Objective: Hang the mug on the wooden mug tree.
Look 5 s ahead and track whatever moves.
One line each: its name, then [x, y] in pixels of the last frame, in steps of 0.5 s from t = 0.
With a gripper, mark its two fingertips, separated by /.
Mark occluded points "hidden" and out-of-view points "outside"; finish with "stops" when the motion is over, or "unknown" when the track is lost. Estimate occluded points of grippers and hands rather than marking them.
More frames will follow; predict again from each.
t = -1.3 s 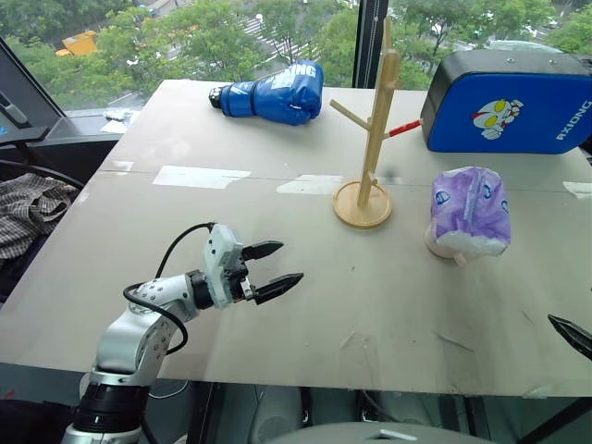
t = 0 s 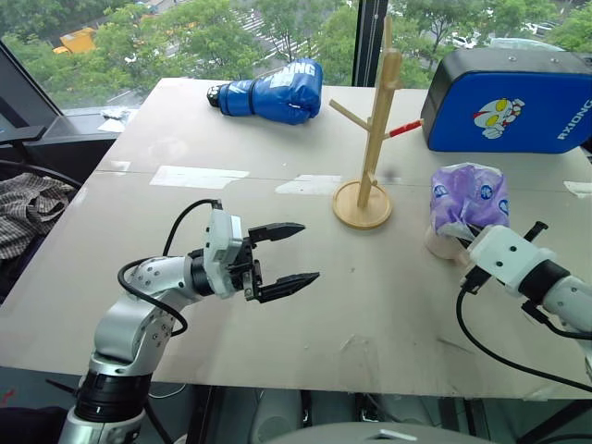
purple tissue pack: [469, 203] [515, 217] [550, 233] [549, 238] stops
pale pink mug: [454, 228] [454, 228] [454, 228] [454, 225] [459, 233] [452, 234] [444, 230] [437, 226] [423, 194] [404, 181] [385, 168]
left gripper: [306, 227]/[320, 274] [313, 221]/[327, 269] [320, 216]/[334, 265] [321, 217]/[334, 266] [317, 218]/[332, 265] [311, 219]/[327, 265] [305, 217]/[322, 260] [298, 214]/[317, 254] [286, 207]/[309, 246] [283, 206]/[309, 244] [280, 205]/[308, 242]
right gripper: [453, 233]/[464, 223] [498, 239]/[508, 229] [503, 253]/[523, 240] [455, 254]/[482, 244] [475, 239]/[488, 235] [475, 235]/[485, 229] [468, 230]/[477, 223] [461, 225]/[469, 216] [450, 193]/[461, 179] [437, 179]/[449, 160] [423, 166]/[438, 141]

